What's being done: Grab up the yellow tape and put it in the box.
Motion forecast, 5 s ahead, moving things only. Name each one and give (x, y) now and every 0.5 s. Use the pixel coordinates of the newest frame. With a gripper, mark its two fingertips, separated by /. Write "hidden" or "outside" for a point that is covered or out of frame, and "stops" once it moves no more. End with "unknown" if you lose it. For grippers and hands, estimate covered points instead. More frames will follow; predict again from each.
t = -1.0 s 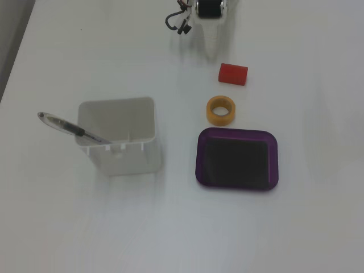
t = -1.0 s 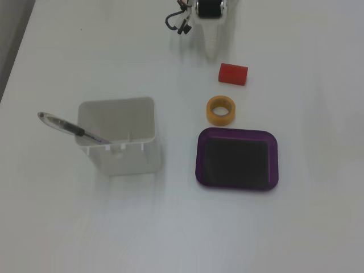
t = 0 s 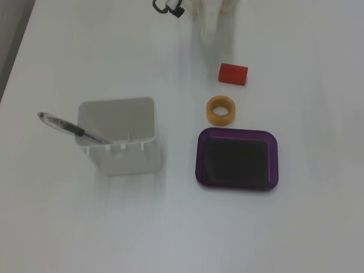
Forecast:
yellow tape roll: (221, 111) (221, 111) (221, 111) (221, 111) (224, 98) (224, 119) (224, 140) (224, 150) stops
gripper: (206, 44)/(207, 44) (217, 67)/(223, 76) (218, 87)/(223, 97) (218, 98)/(222, 108) (220, 95)/(220, 95) (224, 104)/(224, 104) (225, 140)/(225, 140) (224, 142)/(227, 147) (226, 75)/(231, 82) outside (208, 36)/(210, 37)

